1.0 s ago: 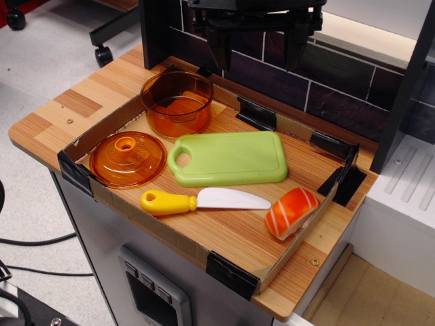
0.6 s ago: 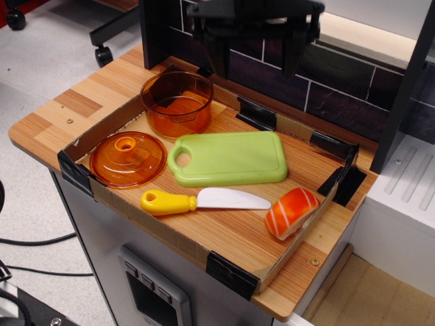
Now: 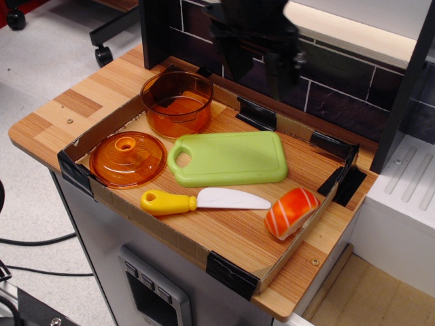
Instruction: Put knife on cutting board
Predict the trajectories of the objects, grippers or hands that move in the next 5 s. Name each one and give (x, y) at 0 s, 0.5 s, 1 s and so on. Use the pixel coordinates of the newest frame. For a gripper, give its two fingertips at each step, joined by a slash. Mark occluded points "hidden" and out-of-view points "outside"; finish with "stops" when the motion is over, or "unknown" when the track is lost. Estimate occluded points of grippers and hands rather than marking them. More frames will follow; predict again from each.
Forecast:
toy knife with yellow handle: (203, 201) (203, 201) (203, 201) (203, 201) (203, 201) (203, 201) (203, 200) (200, 195) (210, 181) (220, 146) (224, 139)
black robot gripper: (239, 79)/(282, 98) (211, 104)/(230, 134) (184, 139)/(191, 175) (180, 164)/(187, 201) (176, 175)/(183, 213) (173, 183)/(179, 218) (173, 187)/(179, 220) (170, 197)/(175, 217) (180, 185)/(186, 202) (194, 151)/(200, 167) (200, 143)/(207, 158)

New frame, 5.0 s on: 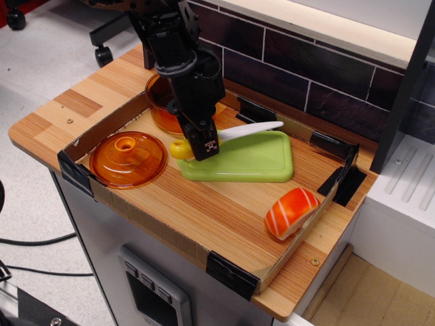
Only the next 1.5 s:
toy knife with yellow handle: (224, 139) (223, 148) stops
black robot gripper: (200, 143)/(207, 158) (206, 127)/(226, 154) (210, 87)/(247, 110) (215, 62)/(267, 73)

